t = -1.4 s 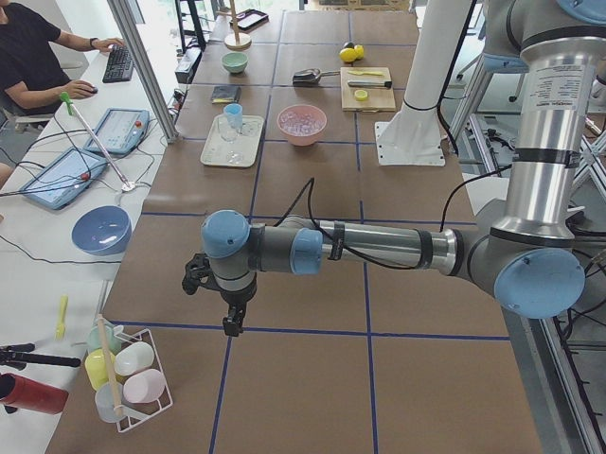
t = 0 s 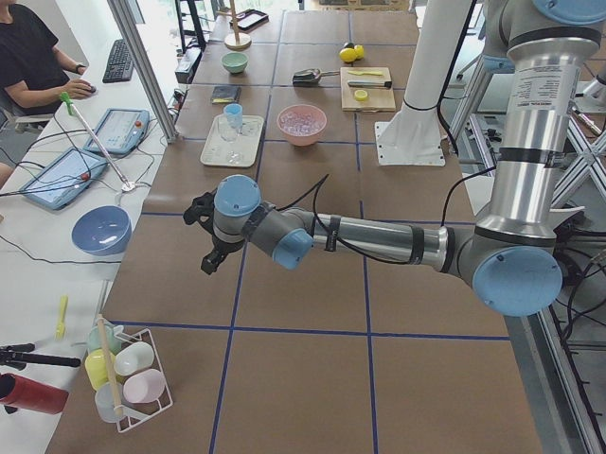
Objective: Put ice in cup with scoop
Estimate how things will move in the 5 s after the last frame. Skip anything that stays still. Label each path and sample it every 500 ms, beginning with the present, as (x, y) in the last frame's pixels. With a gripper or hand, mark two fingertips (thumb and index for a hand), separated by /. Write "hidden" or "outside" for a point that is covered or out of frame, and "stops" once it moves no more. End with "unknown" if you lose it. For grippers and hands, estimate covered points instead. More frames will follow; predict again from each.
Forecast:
robot's left gripper: (213, 273)/(235, 248) (227, 231)/(252, 214) (233, 205)/(259, 193) (244, 178)/(268, 168) (257, 159)/(280, 151) (274, 148)/(297, 142) (278, 139)/(301, 134) (279, 141)/(303, 137) (282, 146)/(305, 143) stops
robot's right gripper: (301, 3)/outside (299, 7)/(299, 3) (298, 12)/(297, 9) (299, 17)/(296, 13) (299, 21)/(296, 16) (302, 32)/(301, 26) (306, 40)/(305, 34) (315, 60)/(316, 52) (322, 66)/(325, 57) (328, 75)/(330, 65) (330, 77)/(331, 67)

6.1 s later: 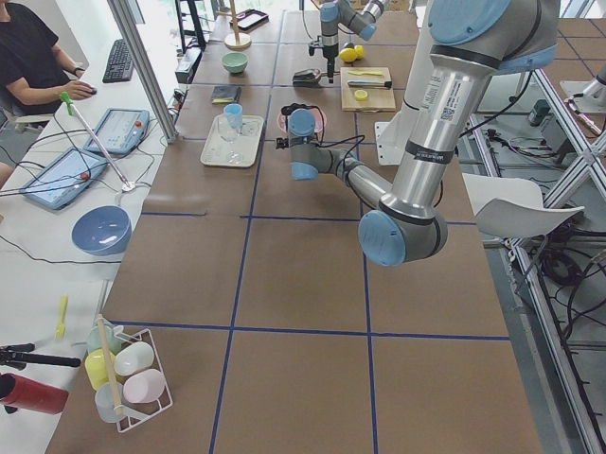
metal scoop: (312, 76) (312, 76) (310, 67) (307, 56) (301, 46) (297, 40) (294, 38) (291, 36) (291, 40) (293, 46) (295, 50)
robot's right gripper: (332, 83)/(333, 74) (332, 83)/(333, 75) (333, 79)/(333, 77) (328, 64)/(328, 63) (321, 52)/(321, 51) (314, 40)/(313, 39) (310, 38)/(308, 36) (308, 39)/(305, 37) (310, 41)/(306, 39) stops

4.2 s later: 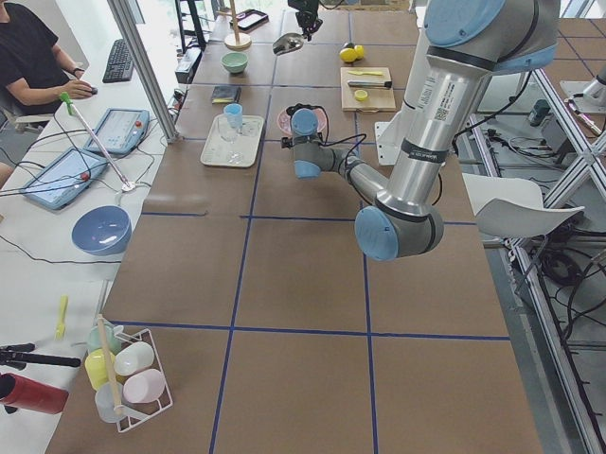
metal scoop: (292, 43) (294, 47) (295, 52) (297, 56) (298, 60) (298, 65) (298, 71) (298, 77) (299, 82) (301, 87) (301, 93)
hand on the left: (87, 86)/(95, 91) (87, 86)/(95, 91) (83, 79)/(91, 84) (76, 68)/(85, 74) (68, 55)/(77, 62) (45, 31)/(55, 33) (44, 27)/(52, 28) (71, 52)/(78, 54) (85, 66)/(92, 68) stops
hand on the right: (79, 76)/(83, 74) (79, 76)/(83, 74) (78, 73)/(83, 73) (77, 70)/(82, 73) (75, 63)/(80, 68) (58, 30)/(61, 28) (42, 11)/(43, 4) (27, 9)/(25, 3) (18, 6)/(14, 1) stops
robot's right gripper: (310, 41)/(307, 40) (308, 41)/(304, 39) (311, 45)/(306, 43) (310, 47)/(305, 46) (310, 48)/(306, 47) (311, 52)/(306, 51) (307, 54)/(303, 53) (305, 53)/(300, 52) (305, 58)/(300, 57) stops

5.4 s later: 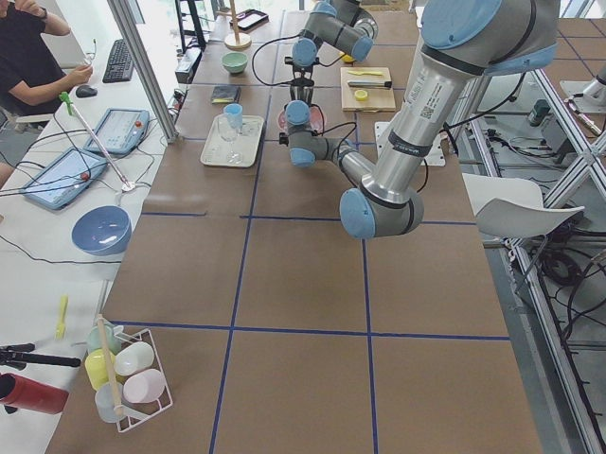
robot's right gripper: (305, 63)/(300, 63) (304, 66)/(299, 66) (303, 70)/(298, 70) (301, 75)/(296, 75) (299, 79)/(294, 79) (296, 84)/(292, 84) (292, 89)/(287, 89) (290, 92)/(286, 92) (291, 93)/(287, 92) (292, 98)/(287, 98) (292, 101)/(288, 101)

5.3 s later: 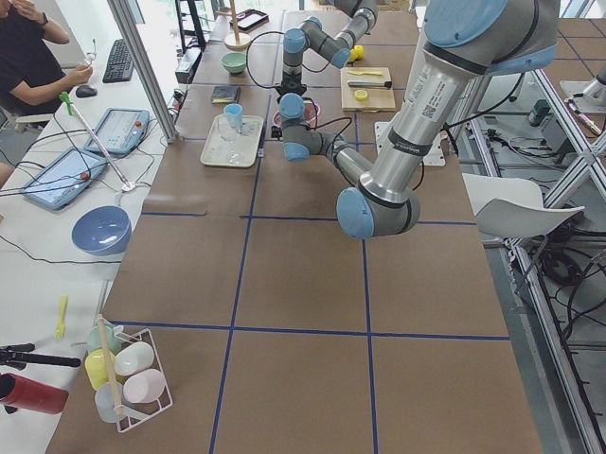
metal scoop: hidden hidden hidden hidden (271, 80) (265, 67) (260, 59) (256, 53) (252, 49) (249, 60) (246, 70)
hand on the left: (85, 66)/(92, 68) (85, 66)/(92, 68) (81, 64)/(88, 66) (74, 60)/(81, 62) (67, 55)/(74, 58) (59, 50)/(65, 53) (45, 39)/(51, 41) (29, 25)/(36, 27) (18, 16)/(25, 18) (28, 23)/(35, 26) (38, 31)/(45, 35)
hand on the right: (17, 9)/(12, 3) (14, 9)/(9, 3) (27, 18)/(23, 14) (49, 33)/(49, 31) (69, 46)/(72, 47) (62, 40)/(62, 38) (52, 31)/(51, 26) (40, 19)/(39, 13) (31, 11)/(31, 3) (38, 18)/(37, 12) (44, 26)/(43, 20)
robot's left gripper: (280, 137)/(301, 137) (280, 138)/(301, 137) (279, 138)/(301, 137) (278, 139)/(300, 138) (279, 145)/(301, 142) (262, 146)/(285, 143) (257, 152)/(280, 148) (253, 168)/(276, 161) (234, 192)/(257, 182) (220, 216)/(244, 203) (217, 220)/(241, 207)
robot's right gripper: (293, 103)/(288, 102) (292, 101)/(288, 101) (291, 101)/(286, 101) (286, 93)/(282, 93) (279, 81)/(274, 81) (274, 65)/(270, 65) (273, 61)/(268, 60) (273, 55)/(269, 54) (270, 46)/(266, 45) (269, 52)/(266, 51) (267, 65)/(263, 63)

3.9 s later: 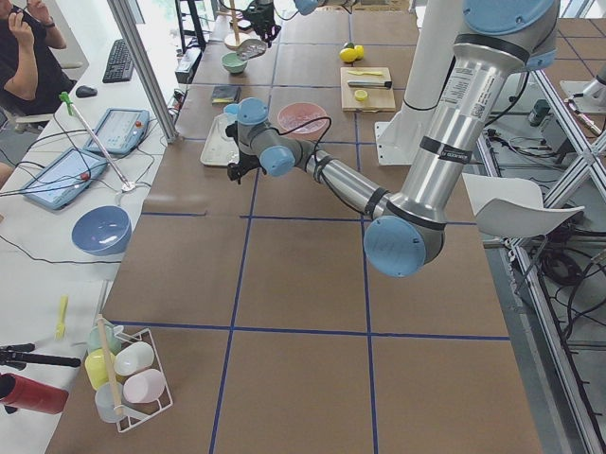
metal scoop: (253, 47) (250, 58) (247, 68) (244, 77) (241, 84) (241, 85) (242, 86) (242, 86) (239, 79) (244, 61) (253, 39)
hand on the left: (16, 14)/(23, 16) (26, 22)/(33, 25) (36, 29)/(43, 33) (42, 33)/(48, 38) outside outside outside outside outside outside outside
hand on the right: (30, 9)/(29, 2) (37, 17)/(36, 10) (43, 25)/(42, 18) (46, 28)/(45, 23) outside outside outside outside outside outside outside
robot's left gripper: (238, 184)/(262, 175) (221, 214)/(245, 202) (218, 220)/(241, 206) (217, 220)/(241, 207) (217, 219)/(242, 207) (217, 219)/(242, 207) (217, 219)/(242, 206) (217, 218)/(242, 206) (218, 219)/(242, 206) (217, 220)/(241, 207) (213, 221)/(238, 208)
robot's right gripper: (270, 47)/(266, 46) (270, 50)/(266, 49) (266, 63)/(263, 62) (264, 71)/(260, 69) (262, 70)/(258, 69) (261, 68)/(258, 66) (264, 66)/(260, 65) (264, 64)/(260, 62) (263, 60)/(259, 59) (257, 43)/(254, 41) (265, 24)/(263, 23)

